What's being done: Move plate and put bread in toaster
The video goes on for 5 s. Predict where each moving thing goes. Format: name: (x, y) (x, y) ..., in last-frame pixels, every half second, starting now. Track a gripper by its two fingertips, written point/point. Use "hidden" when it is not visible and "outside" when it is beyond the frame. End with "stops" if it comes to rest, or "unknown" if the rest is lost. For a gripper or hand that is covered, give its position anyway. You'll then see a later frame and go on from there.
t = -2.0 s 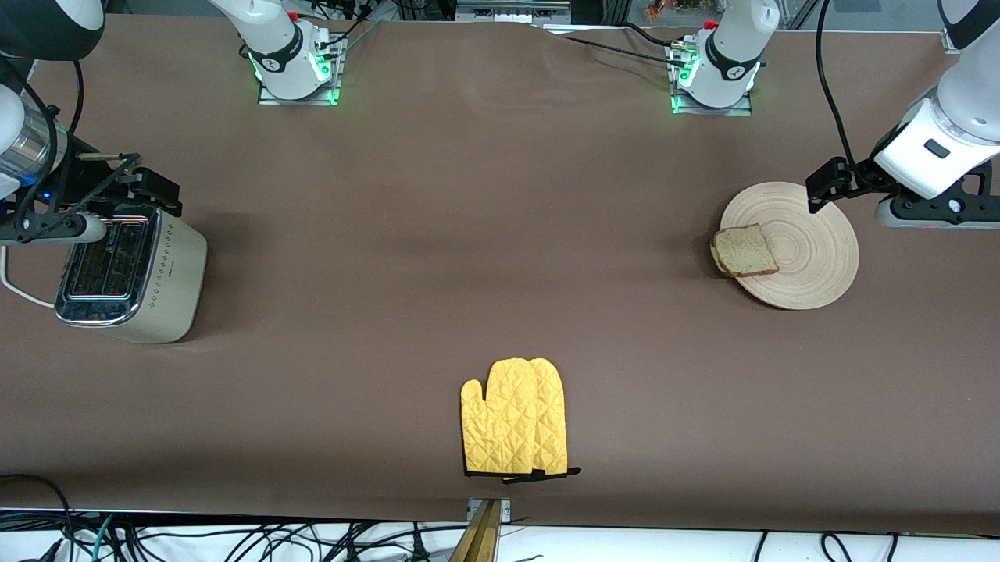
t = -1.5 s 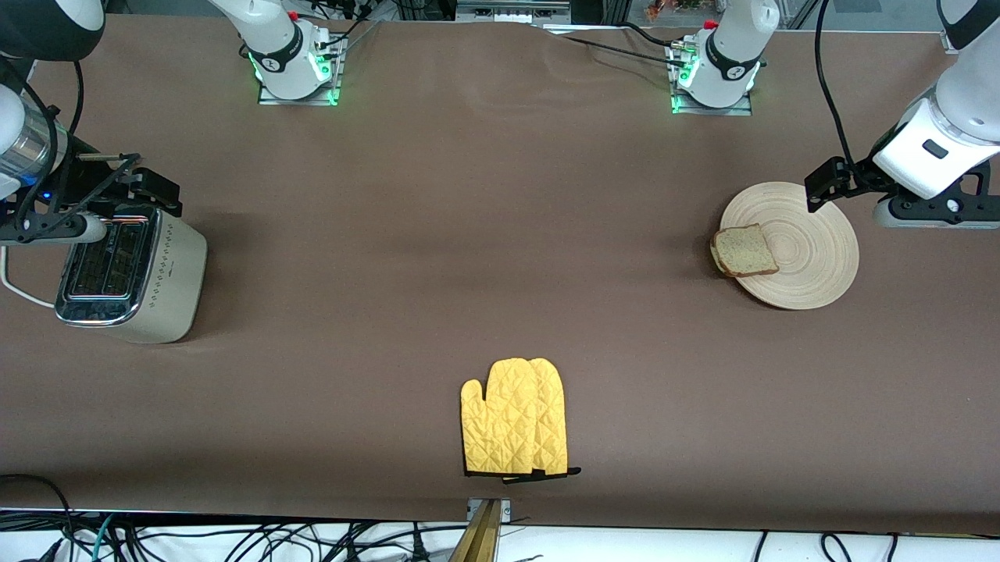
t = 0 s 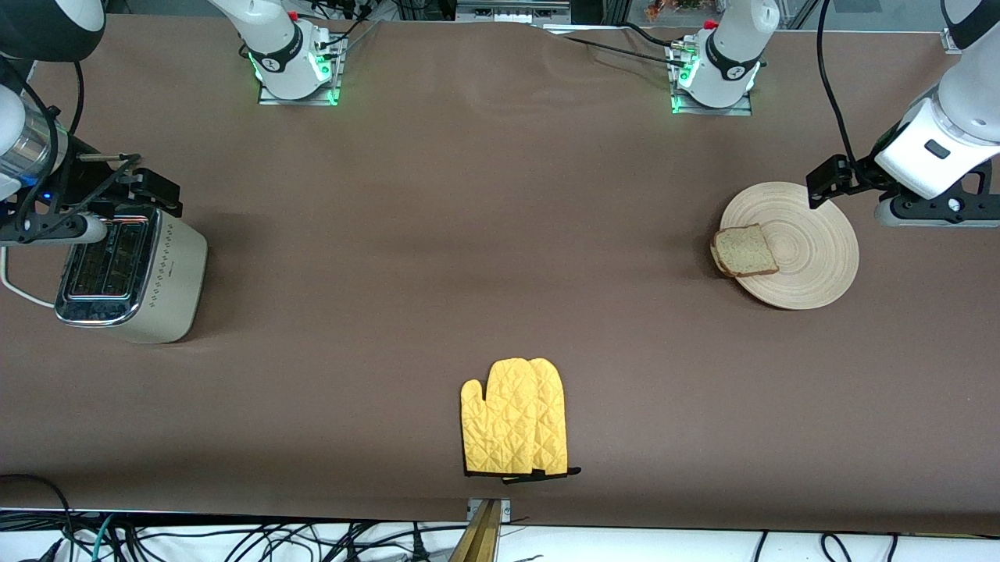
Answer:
round wooden plate: (789, 245) (789, 245) (789, 245) (789, 245) (789, 245) (789, 245) (789, 245) (789, 245) (788, 245) (786, 246) (758, 258)
slice of bread: (745, 251) (745, 251) (745, 251) (745, 251) (745, 251) (745, 251) (745, 251) (745, 251) (745, 252) (743, 257) (711, 274)
robot's left gripper: (813, 202)/(878, 203) (824, 206)/(888, 204) (822, 207)/(885, 206) (821, 206)/(884, 204) (822, 199)/(883, 199) (848, 193)/(896, 205) (884, 218)/(910, 232) (878, 238)/(888, 250) (845, 245)/(847, 252) (834, 241)/(834, 242) (815, 251)/(814, 252)

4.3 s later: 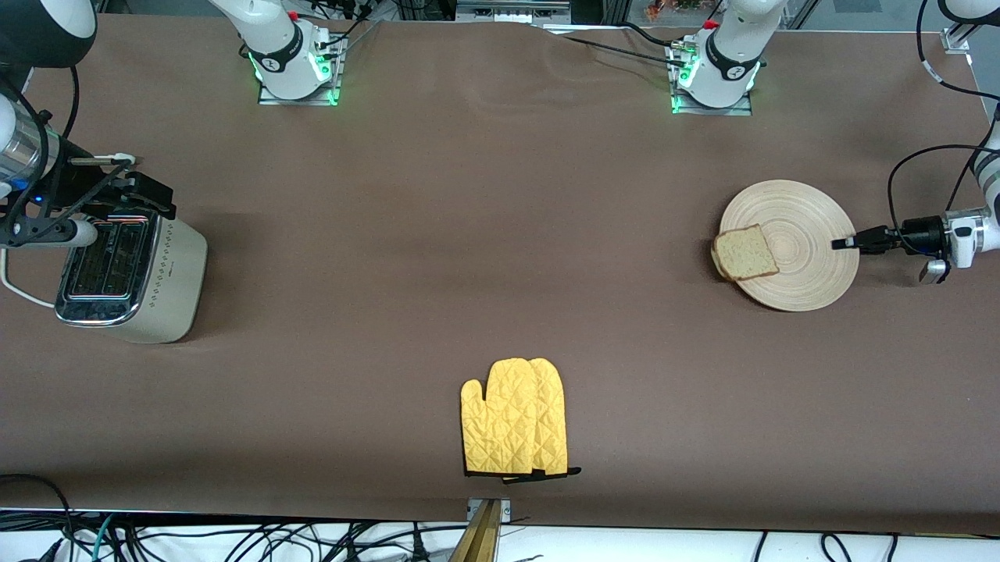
round wooden plate: (787, 245) (777, 249) (713, 275) (608, 273) (532, 272) (498, 272) stops
slice of bread: (745, 253) (732, 266) (662, 289) (555, 287) (480, 284) (448, 281) stops
robot's left gripper: (833, 245)/(833, 247) (826, 243)/(826, 243) (768, 275)/(768, 275) (665, 275)/(667, 275) (566, 272)/(568, 273) (546, 277)/(547, 278) (545, 277)/(551, 286) (584, 280)/(607, 293) (646, 282)/(685, 294) (758, 296)/(812, 305) (816, 226)/(878, 221)
robot's right gripper: (109, 215)/(170, 213) (109, 215)/(170, 213) (107, 216)/(167, 215) (113, 223)/(173, 222) (119, 225)/(179, 223) (128, 228)/(187, 226) (214, 245)/(260, 240) (320, 272)/(360, 265) (369, 292)/(406, 286) (392, 299)/(425, 295) (402, 296)/(434, 292)

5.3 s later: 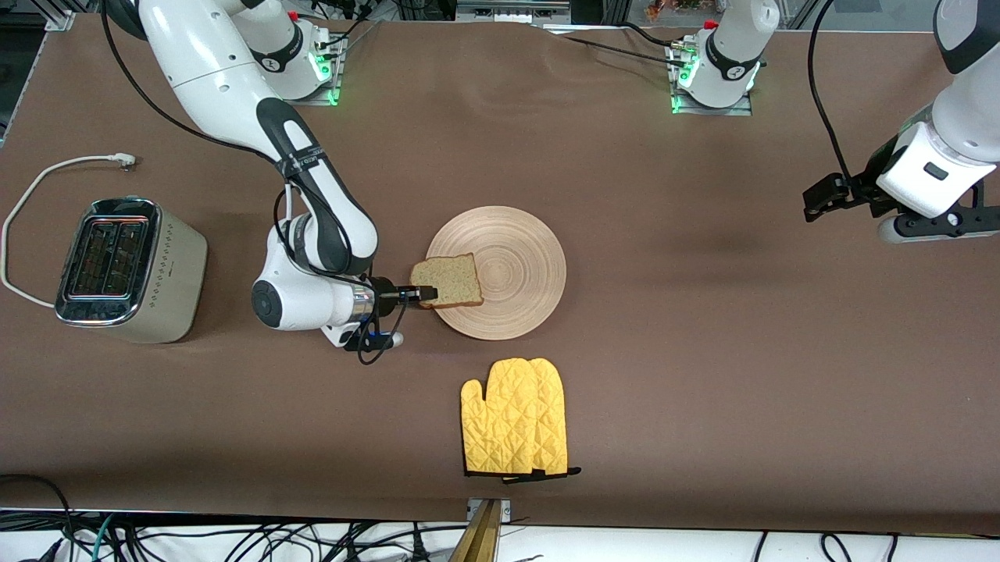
slice of bread: (447, 281) (412, 275) (318, 259) (225, 244) (156, 240) (91, 238) (103, 250) (115, 261) stops
robot's left gripper: (809, 215)/(869, 211) (794, 207)/(855, 204) stops
robot's right gripper: (415, 294)/(435, 292) (432, 295)/(438, 294) (349, 271)/(354, 270) (210, 255)/(215, 255) (69, 228)/(76, 228) (57, 247)/(64, 248) (57, 261)/(64, 262) (86, 273)/(92, 273) (100, 276)/(115, 277) (69, 280)/(123, 283) (121, 283)/(175, 278)

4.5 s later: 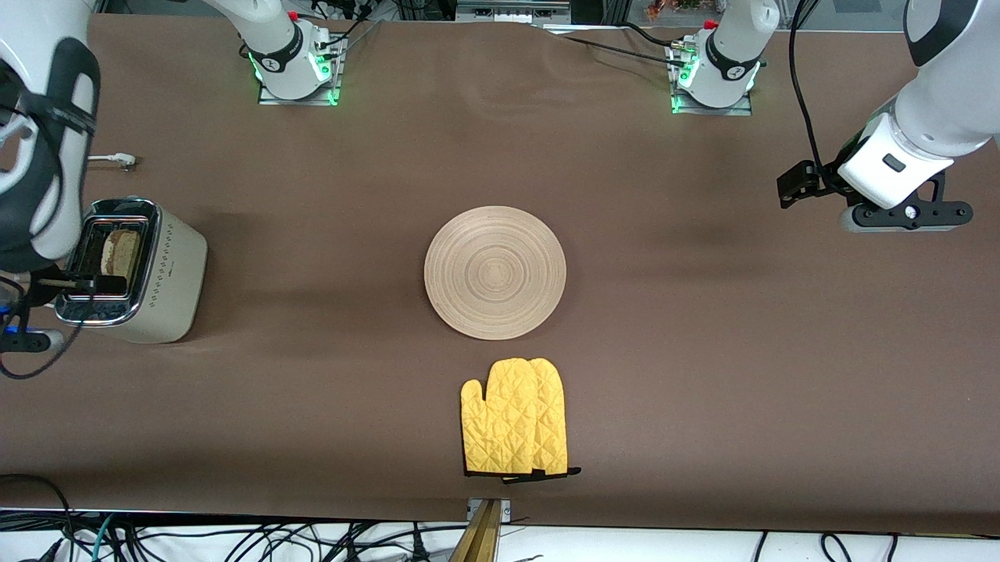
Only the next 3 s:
robot's right gripper: (69, 280)/(123, 283) (120, 283)/(174, 278) (153, 277)/(208, 267) (114, 268)/(177, 257) (103, 231)/(165, 220) (102, 209)/(163, 199) (94, 207)/(155, 199)

